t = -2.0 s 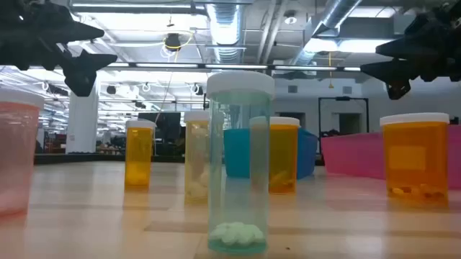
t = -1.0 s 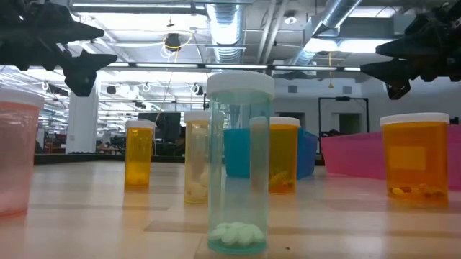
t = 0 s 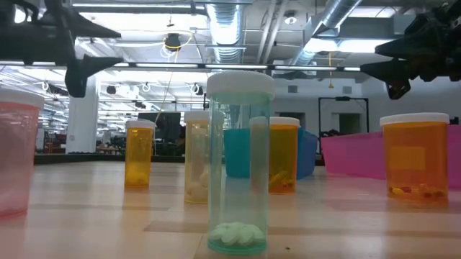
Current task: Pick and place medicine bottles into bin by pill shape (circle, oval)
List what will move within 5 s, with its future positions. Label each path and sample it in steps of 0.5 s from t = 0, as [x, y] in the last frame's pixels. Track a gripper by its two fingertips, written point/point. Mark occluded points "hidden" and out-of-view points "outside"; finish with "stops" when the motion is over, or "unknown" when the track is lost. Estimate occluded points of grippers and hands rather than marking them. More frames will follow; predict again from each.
wide orange pill bottle with label: [416, 158] [416, 158] [416, 158] [416, 158] [416, 158] [416, 158] [416, 158] [415, 158] [413, 158] [406, 156] [375, 90]
robot's left gripper: [124, 60]/[123, 39] [123, 66]/[124, 45] [121, 69]/[123, 48] [120, 26]/[118, 3] outside [150, 1]/outside outside outside stops
robot's right gripper: [374, 51]/[362, 68] [374, 29]/[362, 56] [371, 3]/[361, 31] outside/[344, 18] outside/[359, 20] [426, 43]/[378, 78] [386, 86]/[349, 115] [403, 104]/[364, 130] [427, 141]/[388, 152] [417, 142]/[393, 149] [377, 72]/[365, 86]

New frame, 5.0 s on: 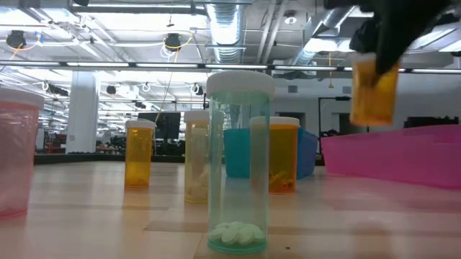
wide orange pill bottle with label: [375, 90] [381, 78] [394, 127] hidden hidden hidden hidden hidden hidden hidden hidden
robot's right gripper: [377, 72]/[365, 86] [378, 72]/[381, 76] [384, 129]/[392, 128] [385, 147]/[395, 145] [385, 150]/[396, 148] [372, 138]/[385, 137] [319, 70]/[329, 84] [266, 18]/[262, 44] [264, 74]/[251, 100] [282, 121]/[264, 133] [283, 133]/[265, 138]

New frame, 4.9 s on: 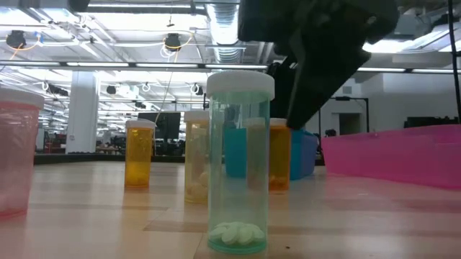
wide orange pill bottle: [269, 155] [269, 155] [269, 155] [268, 155] [267, 155] [268, 128] [307, 59] [349, 103] [361, 139] hidden hidden
robot's right gripper: [288, 132]/[267, 138] [273, 132]/[260, 136] [270, 131]/[258, 136] [271, 151]/[261, 153] [272, 144]/[263, 147] [270, 128]/[264, 133] [318, 30]/[313, 43] [370, 91]/[373, 93] [359, 142]/[366, 139] [351, 154]/[359, 150] [342, 135]/[353, 134]

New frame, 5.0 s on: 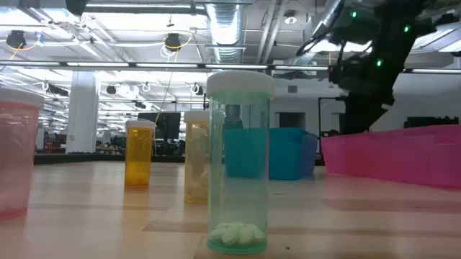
slim orange pill bottle: hidden hidden hidden hidden hidden hidden hidden hidden [386, 39] [396, 56] [426, 106]
robot's right gripper: [342, 135]/[353, 134] [313, 11]/[316, 41] outside/[335, 17] outside/[418, 71] outside outside outside outside [395, 33]/[384, 47] [389, 34]/[391, 37] [429, 99]/[437, 98]

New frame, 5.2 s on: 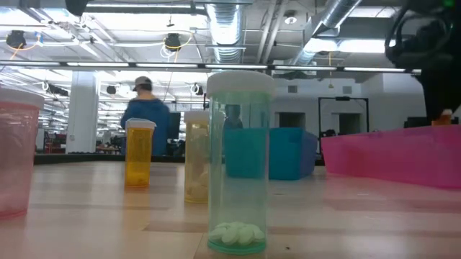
robot's right gripper: [432, 118]/[441, 117] [418, 139]/[427, 135] [403, 148]/[411, 144] [402, 150]/[416, 144] [400, 134]/[416, 129] [343, 72]/[354, 76] [225, 19]/[228, 30] [180, 85]/[180, 93] [196, 136]/[195, 137] [198, 138]/[196, 139] [192, 140]/[192, 140]

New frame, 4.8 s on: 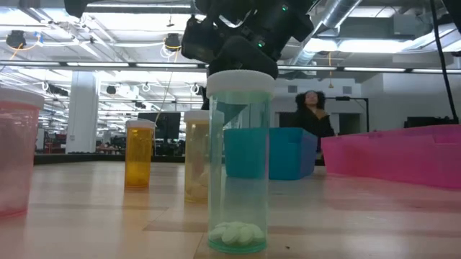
small clear bottle with pink contents: hidden hidden [282, 80] [344, 92] [390, 120] [395, 140] hidden hidden hidden hidden hidden
robot's right gripper: [192, 139]/[191, 140] [192, 140]/[192, 140] [227, 75]/[227, 81] [344, 67]/[345, 73] [388, 110]/[393, 112] [383, 127]/[389, 126] [378, 136]/[385, 134] [381, 143]/[387, 141] [380, 145]/[390, 143] [377, 133]/[389, 133] [344, 65]/[353, 73]

